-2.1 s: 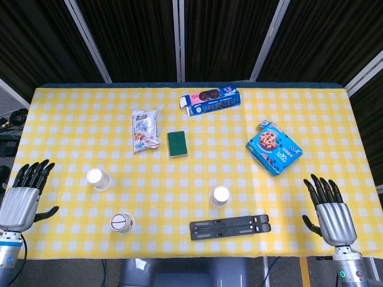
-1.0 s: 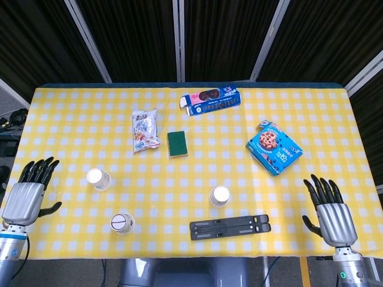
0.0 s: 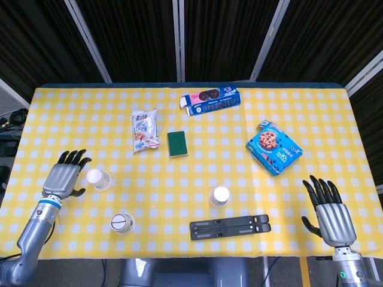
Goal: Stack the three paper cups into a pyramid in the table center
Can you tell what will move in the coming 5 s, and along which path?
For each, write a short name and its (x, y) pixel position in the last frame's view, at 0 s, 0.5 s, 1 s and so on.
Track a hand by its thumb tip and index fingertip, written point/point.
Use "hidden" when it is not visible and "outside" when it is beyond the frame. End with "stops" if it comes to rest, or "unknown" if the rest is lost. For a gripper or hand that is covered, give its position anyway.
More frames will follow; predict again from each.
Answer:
white paper cup: (99, 179) (98, 180) (100, 181) (121, 177) (149, 177) (171, 181) stops
left robot hand: (84, 190)/(91, 160) (89, 188)/(95, 164) (93, 189)/(97, 169) (112, 184)/(119, 166) (140, 184)/(149, 165) (163, 187)/(172, 169) (158, 185)/(169, 153) (117, 195)/(127, 159) (91, 221)/(105, 185) (92, 233)/(112, 203) (111, 232)/(129, 207)

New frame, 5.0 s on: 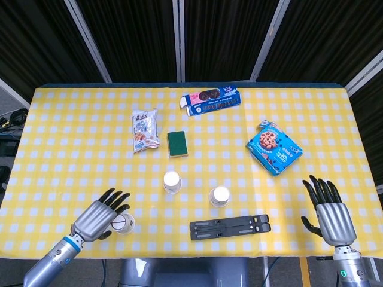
white paper cup: (172, 182) (172, 182) (172, 182) (173, 182) (178, 182) (183, 183) stops
white paper cup with black line: (123, 224) (124, 224) (127, 199) (146, 180) (159, 180) (163, 181) stops
left robot hand: (111, 232)/(129, 207) (117, 230)/(129, 215) (120, 207)/(130, 190) (140, 186)/(148, 170) (154, 186)/(162, 169) (158, 188)/(169, 166) (146, 190)/(158, 157) (100, 195)/(104, 158) (63, 206)/(59, 167) (61, 208)/(58, 169) (64, 209)/(62, 171)
right robot hand: (302, 216)/(303, 181) (303, 216)/(304, 180) (302, 216)/(303, 181) (301, 217)/(302, 181) (300, 218)/(302, 181) (300, 218)/(301, 182) (300, 218)/(301, 182) (292, 217)/(292, 180) (254, 213)/(244, 183) (221, 209)/(207, 186) (220, 206)/(210, 178)

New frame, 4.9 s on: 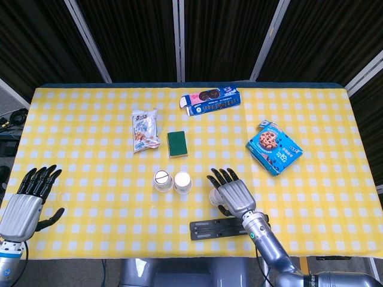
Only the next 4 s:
white paper cup: (220, 197) (220, 197) (218, 198) (200, 185) (176, 182) (168, 179) (171, 177) (173, 178) (174, 179)
right robot hand: (219, 206)/(208, 176) (226, 207)/(217, 186) (224, 204)/(217, 187) (207, 193)/(198, 174) (184, 190)/(174, 171) (174, 186)/(163, 168) (176, 183)/(167, 164) (179, 184)/(166, 158) (211, 184)/(200, 152)

